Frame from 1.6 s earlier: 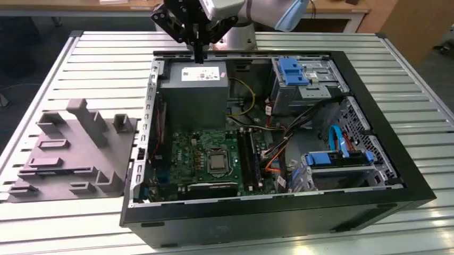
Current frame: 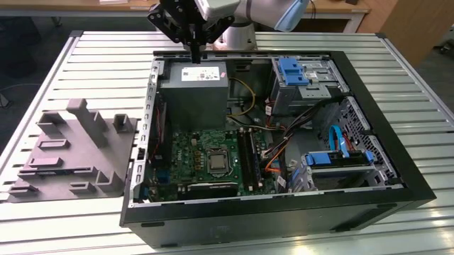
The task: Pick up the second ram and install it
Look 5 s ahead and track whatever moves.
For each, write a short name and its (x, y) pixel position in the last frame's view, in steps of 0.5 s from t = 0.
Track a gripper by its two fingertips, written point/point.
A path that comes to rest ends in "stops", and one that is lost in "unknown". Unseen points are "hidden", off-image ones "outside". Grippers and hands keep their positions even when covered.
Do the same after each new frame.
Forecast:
gripper: (198, 66)/(198, 66) (194, 67)/(193, 67) (189, 67)/(189, 67) (183, 67)/(183, 67) (179, 68)/(178, 68) (175, 68)/(175, 68) (172, 68)/(172, 68) (169, 68)/(169, 68) (165, 68)/(165, 68) (160, 68)/(160, 68) (156, 69)/(155, 69)

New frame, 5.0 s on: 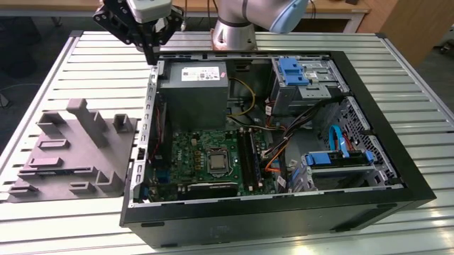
gripper: (156, 69)/(155, 69) (150, 69)/(149, 69) (143, 70)/(142, 70) (134, 70)/(134, 70) (125, 71)/(125, 71) (116, 71)/(116, 71) (109, 72)/(108, 72) (100, 72)/(100, 72) (90, 73)/(90, 73) (78, 74)/(78, 74) (67, 74)/(66, 74)

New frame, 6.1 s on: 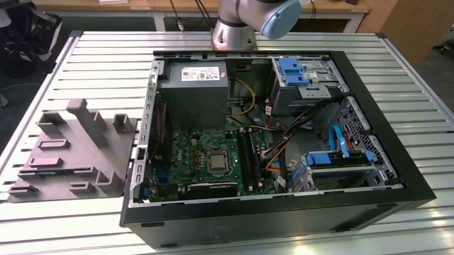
gripper: (54, 78)/(53, 78) (48, 82)/(48, 82) (44, 87)/(44, 87) (40, 93)/(40, 93) (37, 100)/(36, 100) (34, 105)/(34, 105) (33, 111)/(32, 111) (32, 116)/(32, 116) (33, 121)/(33, 121) (34, 126)/(33, 126) (35, 131)/(34, 131)

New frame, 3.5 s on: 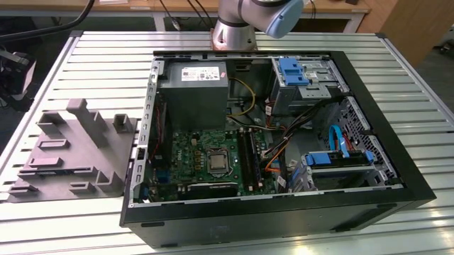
gripper: (32, 116)/(32, 116) (33, 121)/(33, 121) (34, 126)/(33, 126) (35, 131)/(34, 131) (36, 135)/(35, 135) (38, 139)/(38, 139) (41, 143)/(40, 143) (43, 147)/(42, 147) (45, 150)/(45, 150) stops

